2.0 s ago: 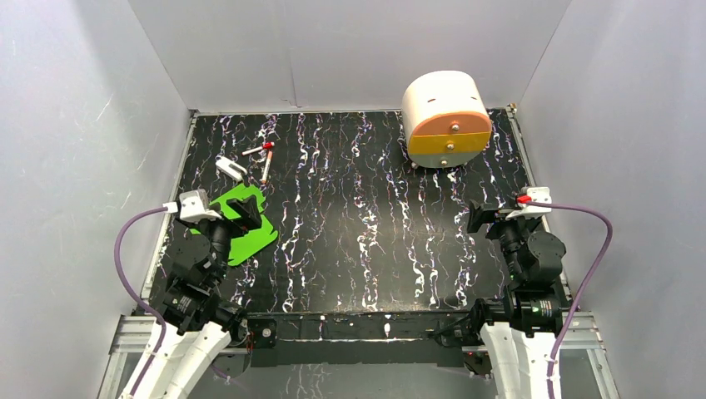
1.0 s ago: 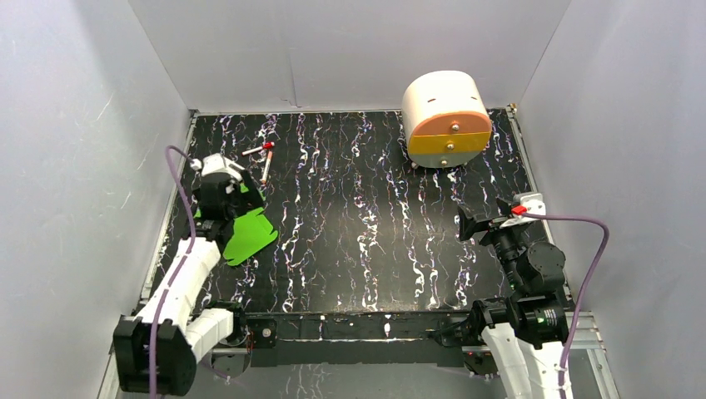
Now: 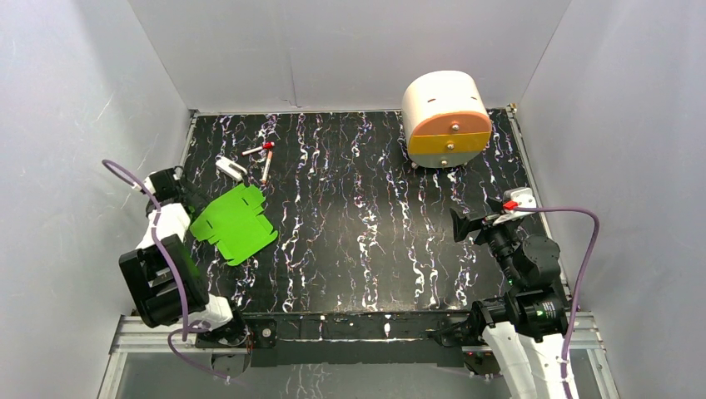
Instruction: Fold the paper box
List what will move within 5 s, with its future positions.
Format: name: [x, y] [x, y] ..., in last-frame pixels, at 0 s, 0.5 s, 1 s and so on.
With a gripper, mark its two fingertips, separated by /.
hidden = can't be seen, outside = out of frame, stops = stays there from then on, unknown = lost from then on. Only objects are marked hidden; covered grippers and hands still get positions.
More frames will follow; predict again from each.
green paper box blank: [235, 224] [235, 224] [248, 220] [272, 214] [315, 224] [334, 229] [340, 230] [340, 230] [340, 230] [351, 237] [357, 244]
robot's left gripper: [183, 227]/[203, 204] [189, 236]/[199, 219] [201, 228]/[205, 223] [232, 219]/[235, 216] [274, 216]/[277, 214] [296, 219]/[309, 214] [287, 214]/[307, 207] [291, 215]/[305, 211] [299, 219]/[307, 217] [313, 223]/[319, 222] [306, 230]/[318, 227]
robot's right gripper: [452, 206]/[486, 197] [452, 207]/[487, 198] [452, 207]/[487, 198] [453, 207]/[488, 198] [453, 207]/[487, 198] [436, 206]/[466, 198] [402, 219]/[421, 216] [378, 214]/[394, 215] [371, 208]/[384, 210] [376, 214]/[389, 216] [388, 227]/[401, 228]

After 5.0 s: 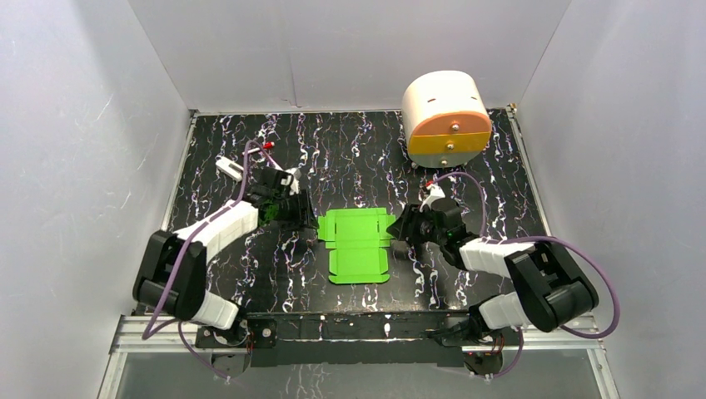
green paper box blank: [357, 245] [357, 245] [357, 245] [349, 250] [344, 252] [345, 253] [344, 253] [342, 252] [341, 246] stops
robot's left gripper: [305, 229]/[318, 226] [306, 224]/[321, 222] [315, 227]/[324, 226] [318, 224]/[319, 224] [316, 219]/[317, 220] [318, 219]/[319, 219] [318, 219]/[319, 219] [318, 216]/[319, 217] [308, 223]/[313, 224] [305, 224]/[316, 226] [308, 213]/[325, 216]
robot's right gripper: [388, 228]/[402, 228] [391, 225]/[407, 224] [388, 226]/[404, 223] [382, 218]/[398, 212] [370, 221]/[384, 213] [363, 219]/[370, 214] [361, 223]/[364, 219] stops

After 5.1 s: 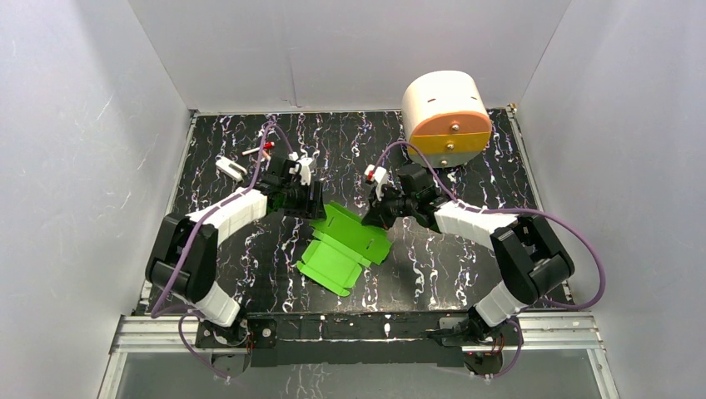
robot's left gripper: [308, 215]/[325, 217] [310, 217]/[325, 215] [306, 216]/[321, 210] [301, 197]/[319, 199] [318, 206]/[332, 208] [326, 210]/[335, 211] [328, 214]/[337, 216] [334, 224]/[342, 225] [331, 225]/[340, 226] [319, 216]/[332, 222] [327, 211]/[335, 216]

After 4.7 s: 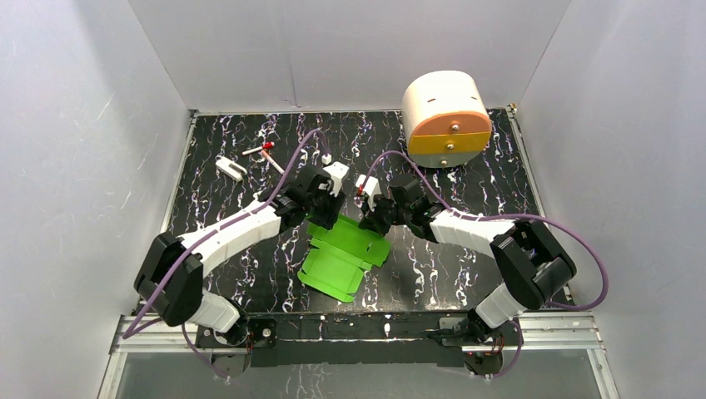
robot's right gripper: [359, 224]/[359, 224] [359, 224]/[359, 224] [359, 223]/[359, 223] [365, 218]/[373, 210] [373, 229]/[380, 221] [377, 226]/[377, 226] [378, 215]/[378, 215] [373, 217]/[374, 217] [374, 216]/[385, 206] [369, 219]/[376, 208] [368, 217]/[370, 213]

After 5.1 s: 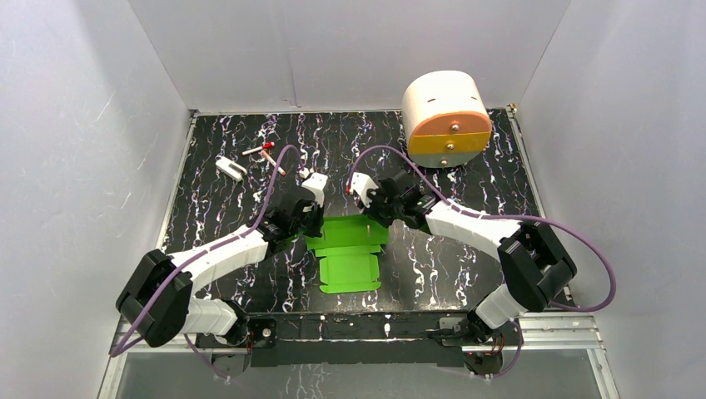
robot's left gripper: [321, 221]/[323, 221] [324, 219]/[325, 220] [326, 218]/[328, 218] [329, 216]/[330, 216] [319, 212]/[330, 211] [305, 239]/[326, 238] [300, 233]/[320, 230] [310, 234]/[326, 231] [315, 233]/[329, 230] [303, 234]/[322, 229] [305, 249]/[322, 243]
robot's right gripper: [369, 216]/[370, 215] [371, 212]/[371, 212] [371, 208]/[371, 208] [374, 211]/[374, 211] [375, 213]/[384, 211] [382, 227]/[399, 222] [387, 231]/[403, 229] [384, 235]/[399, 233] [384, 236]/[389, 235] stops

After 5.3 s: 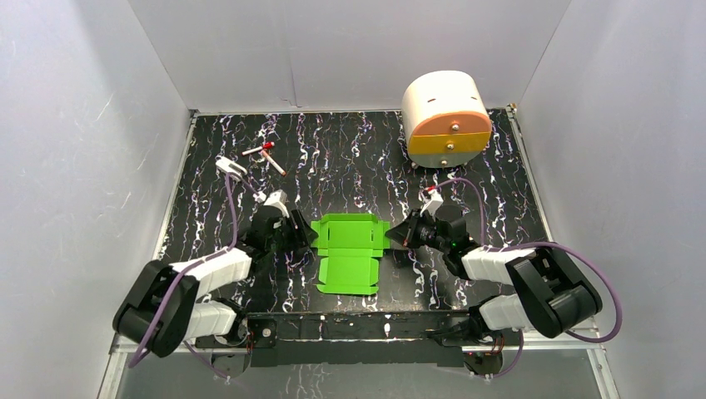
robot's left gripper: [302, 238]/[316, 234] [317, 232]/[318, 232] [320, 232]/[321, 232] [322, 231]/[323, 231] [310, 224]/[318, 224] [306, 243]/[318, 240] [316, 244]/[327, 241] [319, 234]/[325, 232] [326, 238]/[329, 237] [328, 238]/[333, 238] [324, 235]/[335, 237]

